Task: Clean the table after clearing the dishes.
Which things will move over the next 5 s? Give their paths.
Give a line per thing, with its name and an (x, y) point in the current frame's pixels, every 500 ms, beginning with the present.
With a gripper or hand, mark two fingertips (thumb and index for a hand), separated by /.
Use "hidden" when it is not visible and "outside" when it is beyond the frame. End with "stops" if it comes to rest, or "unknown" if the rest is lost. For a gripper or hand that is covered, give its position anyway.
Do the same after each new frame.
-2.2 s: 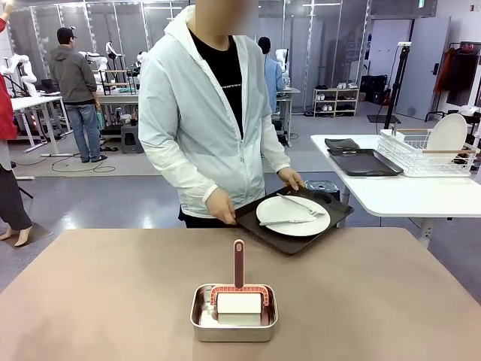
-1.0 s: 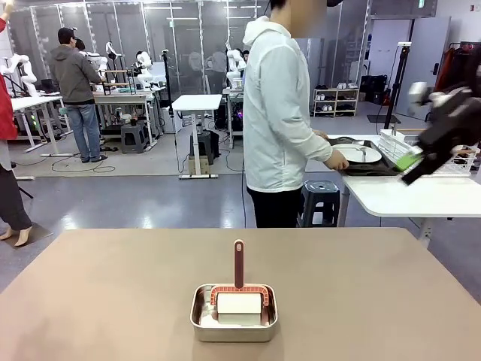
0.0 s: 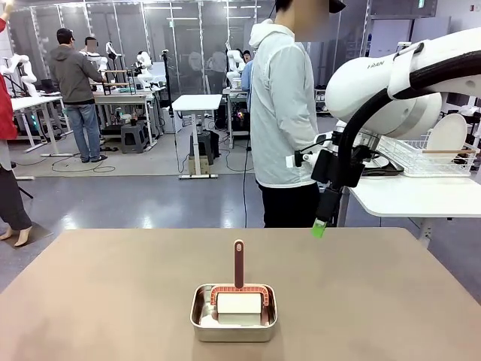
pink lint roller: (239, 290) (239, 290) (239, 290) (239, 290) (239, 290) (239, 290) (239, 290) (239, 290) (240, 288) (247, 260) (261, 245)
silver knife: (374, 161) (374, 161) (374, 161) (372, 161) hidden hidden hidden hidden hidden (374, 106) (379, 114)
hand on the left: outside outside (378, 161)/(382, 159) (371, 163)/(377, 162) outside outside outside outside outside (371, 111)/(375, 114) (368, 124)/(372, 126)
robot's right gripper: (322, 228)/(315, 237) (320, 231)/(314, 240) (277, 235)/(277, 249) (258, 239)/(261, 251) (244, 249)/(247, 259) (241, 255)/(243, 264) (240, 259)/(240, 266) (241, 267)/(241, 267) (241, 266)/(241, 268) (247, 235)/(246, 238) (282, 215)/(279, 216)

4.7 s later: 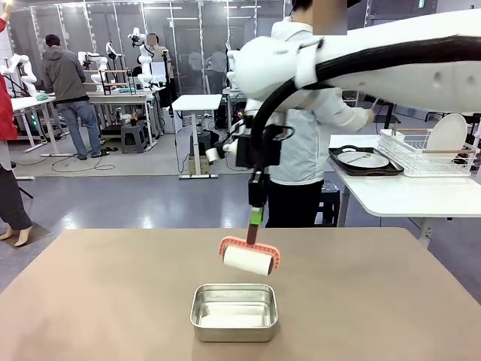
pink lint roller: (250, 246) (268, 244) (286, 241) (291, 241) (297, 247) (294, 261) (309, 262) (337, 262) (376, 263) (411, 263) (428, 246)
silver knife: (374, 106) (382, 119) (391, 133) (393, 135) hidden hidden hidden (393, 135) stops
silver fork: (358, 157) (358, 157) (358, 157) hidden hidden (353, 117) (353, 117) (349, 111) (355, 112) (369, 110) (392, 115)
dark gray dishcloth: hidden hidden hidden hidden (349, 132) (358, 111) (355, 117) (356, 102) (357, 108) (351, 115) (339, 123)
hand on the left: (371, 111)/(375, 114) (365, 133)/(371, 133) (360, 155)/(366, 153) (354, 153)/(359, 151) (351, 136)/(354, 139) (349, 118)/(352, 122) (349, 115)/(352, 119) (345, 113)/(348, 117) (349, 110)/(352, 113) (365, 105)/(369, 105) (390, 113)/(394, 110)
hand on the right: outside outside outside outside outside (356, 105)/(361, 109) (348, 107)/(354, 111) (351, 96)/(356, 100) (349, 101)/(356, 105) (349, 105)/(356, 109) outside
robot's right gripper: (256, 223)/(254, 225) (303, 221)/(298, 221) (301, 221)/(296, 222) (309, 223)/(304, 222) (314, 233)/(309, 230) (311, 252)/(306, 249) (325, 256)/(320, 251) (356, 257)/(351, 252) (395, 254)/(389, 250) (433, 250)/(425, 248) (443, 235)/(436, 233)

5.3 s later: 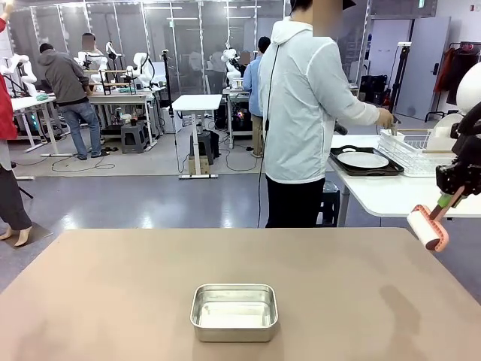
pink lint roller: (434, 221) (434, 222) (434, 222) (434, 222) (401, 205) (347, 199) (289, 208) (273, 218) (257, 228) (244, 248) (234, 270)
white plate: (363, 159) (363, 159) (362, 154) (350, 144) (359, 146) (363, 143) (366, 135) (381, 127) (395, 120) (428, 129) (443, 138)
dark gray dishcloth: (336, 128) hidden (355, 120) (368, 140) (364, 138) (365, 137) (368, 138) (361, 139) (354, 141) (346, 138) hidden
hand on the left: (389, 125)/(393, 123) (368, 159)/(374, 162) (366, 154)/(368, 159) (356, 136)/(356, 143) (360, 138)/(360, 145) (361, 137)/(361, 143) (365, 129)/(365, 136) (378, 123)/(378, 129) (390, 116)/(391, 122) outside outside
hand on the right: outside outside (352, 114)/(356, 118) (360, 135)/(366, 138) (358, 134)/(364, 137) (356, 133)/(363, 136) outside outside outside outside outside
robot's right gripper: (450, 208)/(442, 207) (450, 207)/(443, 206) (451, 207)/(443, 206) (451, 207)/(443, 206) (436, 198)/(429, 198) (357, 176)/(353, 179) (272, 193)/(271, 198) (251, 207)/(250, 212) (253, 207)/(251, 211) (246, 226)/(245, 230) (233, 250)/(232, 253)

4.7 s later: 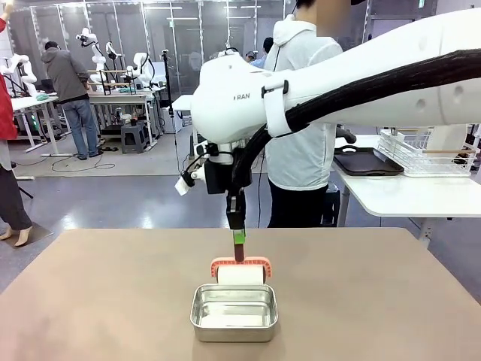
pink lint roller: (240, 259) (230, 278) (230, 288) stops
dark gray dishcloth: (343, 135) hidden hidden hidden hidden hidden (341, 145) stops
hand on the left: outside outside outside outside (310, 185)/(301, 190) (316, 184)/(307, 189) (282, 192)/(273, 196) (218, 211)/(213, 215) (212, 211)/(208, 216) (214, 213)/(211, 219) (208, 219)/(204, 224)
hand on the right: outside outside outside outside outside outside (302, 174)/(304, 179) (292, 194)/(295, 200) (291, 208)/(295, 215) (298, 222)/(302, 228) (290, 223)/(294, 229)
robot's right gripper: (241, 238)/(240, 242) (230, 255)/(228, 258) (233, 266)/(231, 269) (233, 267)/(232, 270) (235, 261)/(230, 271) (236, 247)/(230, 260) (237, 241)/(231, 255) (237, 241)/(231, 255) (237, 241)/(231, 255) (243, 215)/(233, 221) (278, 187)/(271, 168)

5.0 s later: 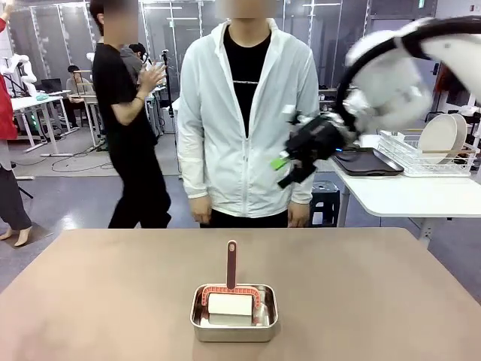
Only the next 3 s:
hand on the left: (208, 219)/(204, 224) (177, 223)/(174, 229) (185, 223)/(181, 229) (191, 222)/(188, 228) (195, 221)/(192, 228) stops
hand on the right: (290, 223)/(294, 229) (262, 223)/(266, 229) (265, 223)/(270, 229) (270, 222)/(273, 228) stops
robot's right gripper: (278, 187)/(271, 168) (368, 193)/(372, 165) (430, 204)/(439, 174) (465, 229)/(471, 198) outside stops

